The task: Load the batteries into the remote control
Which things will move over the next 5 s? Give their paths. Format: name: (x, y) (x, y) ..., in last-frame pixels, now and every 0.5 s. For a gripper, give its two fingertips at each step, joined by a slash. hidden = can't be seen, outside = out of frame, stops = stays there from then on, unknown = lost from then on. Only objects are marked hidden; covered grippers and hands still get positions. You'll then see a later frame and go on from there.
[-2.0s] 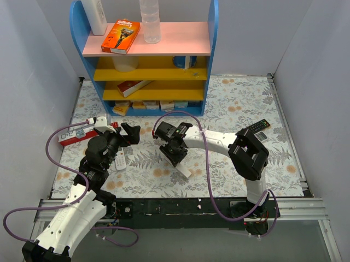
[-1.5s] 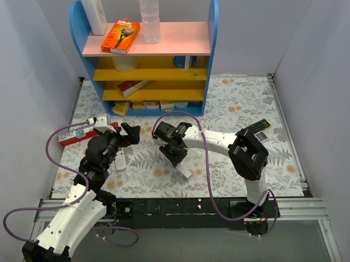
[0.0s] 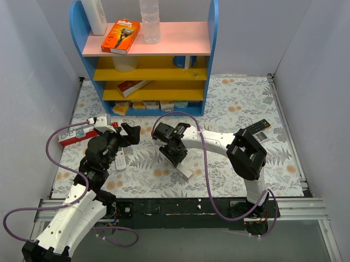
white battery cover: (180, 166) (179, 166) (178, 166) (178, 166) (177, 169) (175, 172) stops
robot's left gripper: (120, 127)/(139, 126) (120, 127)/(139, 126) (120, 127)/(139, 126) (121, 127)/(139, 126) (121, 127)/(140, 126) (121, 127)/(140, 126) (121, 127)/(140, 126) (121, 127)/(139, 126) (132, 139)/(146, 135) (124, 138)/(139, 133) (113, 136)/(129, 131)
robot's right gripper: (176, 165)/(179, 162) (176, 164)/(179, 162) (176, 164)/(179, 161) (176, 165)/(181, 160) (175, 164)/(180, 159) (168, 173)/(171, 168) (170, 171)/(171, 170) (170, 171)/(170, 171) (170, 168)/(170, 168) (166, 171)/(168, 170) (165, 171)/(166, 169)

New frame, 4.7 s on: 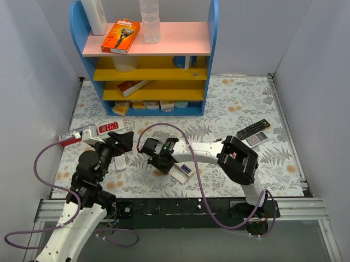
white battery cover: (174, 172) (174, 172) (175, 171) (177, 169) (179, 166) (179, 165) (179, 165) (179, 165) (178, 164) (178, 163) hidden
robot's left gripper: (116, 136)/(132, 131) (113, 137)/(130, 132) (116, 137)/(132, 133) (120, 140)/(135, 135) (130, 148)/(143, 141) (146, 156)/(156, 148) (156, 157)/(163, 150) (162, 159)/(167, 154) (167, 156)/(168, 155) (164, 151)/(165, 151) (161, 153)/(162, 152)
robot's right gripper: (165, 172)/(166, 170) (165, 170)/(166, 169) (166, 170)/(166, 170) (169, 168)/(169, 168) (173, 162)/(173, 162) (173, 162)/(173, 162) (172, 161)/(172, 161) (172, 161)/(172, 161) (172, 162)/(172, 162) (171, 164)/(176, 158) (168, 164)/(172, 157)

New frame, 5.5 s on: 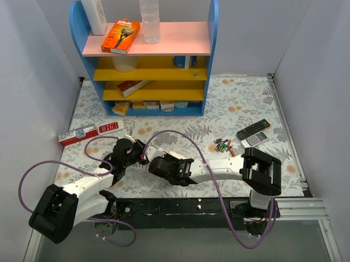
white battery cover: hidden hidden (171, 160) (171, 162) (171, 163) (168, 159) (168, 160) (170, 162) (170, 162) (173, 161) (182, 161)
robot's left gripper: (161, 152)/(161, 151) (152, 148)/(158, 142) (154, 144)/(160, 148) (160, 149)/(162, 153) (161, 149)/(161, 149) (157, 146)/(158, 146) (157, 146)/(157, 146) (156, 146)/(157, 146) (156, 146)/(157, 146) (154, 148)/(158, 145) (132, 136)/(146, 131)
robot's right gripper: (172, 158)/(172, 158) (170, 155)/(170, 155) (167, 160)/(167, 160) (168, 162)/(168, 162) (168, 163)/(168, 158) (162, 159)/(168, 147) (159, 159)/(165, 149) (161, 159)/(165, 152) (160, 159)/(164, 153) (162, 158)/(165, 154) (181, 160)/(183, 156)

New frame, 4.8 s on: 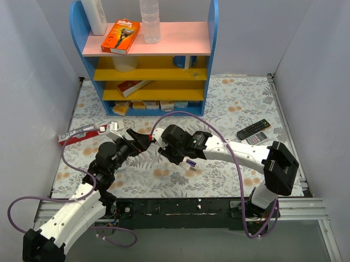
white battery cover: (178, 160) (187, 161) (190, 161) (188, 161) (185, 160) stops
robot's left gripper: (143, 140)/(154, 135) (114, 130)/(132, 126) (111, 133)/(130, 129) (111, 133)/(130, 129) (111, 133)/(131, 129) (112, 133)/(132, 129) (113, 133)/(133, 130) (113, 133)/(133, 130) (114, 133)/(133, 130) (128, 138)/(145, 135) (152, 154)/(166, 151)
robot's right gripper: (171, 159)/(173, 155) (185, 160)/(187, 156) (183, 159)/(184, 155) (180, 158)/(182, 154) (180, 159)/(182, 155) (180, 160)/(183, 155) (180, 161)/(183, 156) (180, 162)/(183, 156) (180, 164)/(183, 158) (177, 159)/(182, 152) (190, 158)/(196, 154)

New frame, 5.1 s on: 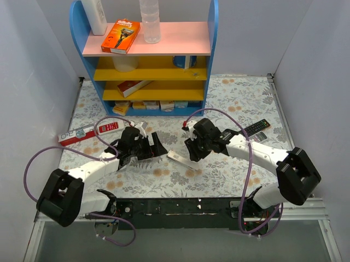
robot's left gripper: (153, 155)/(167, 151) (162, 155)/(173, 153) (166, 160)/(173, 158) (172, 158)/(175, 157) (173, 159)/(175, 158) (172, 162)/(175, 160) (171, 162)/(176, 158) (172, 160)/(175, 157) (173, 160)/(175, 158) (169, 158)/(175, 153) (166, 144)/(178, 141)
robot's right gripper: (191, 158)/(196, 154) (187, 155)/(191, 152) (185, 156)/(189, 153) (184, 157)/(188, 154) (184, 158)/(186, 156) (184, 159)/(186, 158) (184, 159)/(185, 158) (185, 160)/(186, 158) (185, 155)/(188, 153) (192, 156)/(199, 153) (197, 166)/(202, 167)

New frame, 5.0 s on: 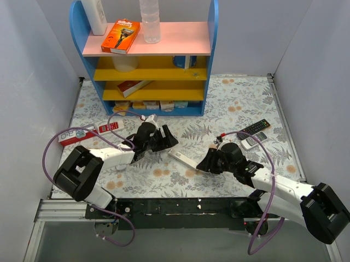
robot's left gripper: (166, 145)/(178, 142) (167, 150)/(177, 148) (168, 152)/(176, 151) (169, 152)/(175, 151) (169, 154)/(174, 153) (169, 157)/(175, 156) (169, 158)/(174, 156) (169, 158)/(173, 157) stops
robot's right gripper: (197, 166)/(202, 167) (197, 166)/(200, 167) (197, 165)/(199, 166) (197, 166)/(199, 166) (199, 165)/(201, 165) (197, 161)/(204, 161) (197, 164)/(204, 164) (198, 164)/(202, 164) (201, 162)/(206, 161) (201, 161)/(204, 161) (199, 160)/(202, 160)

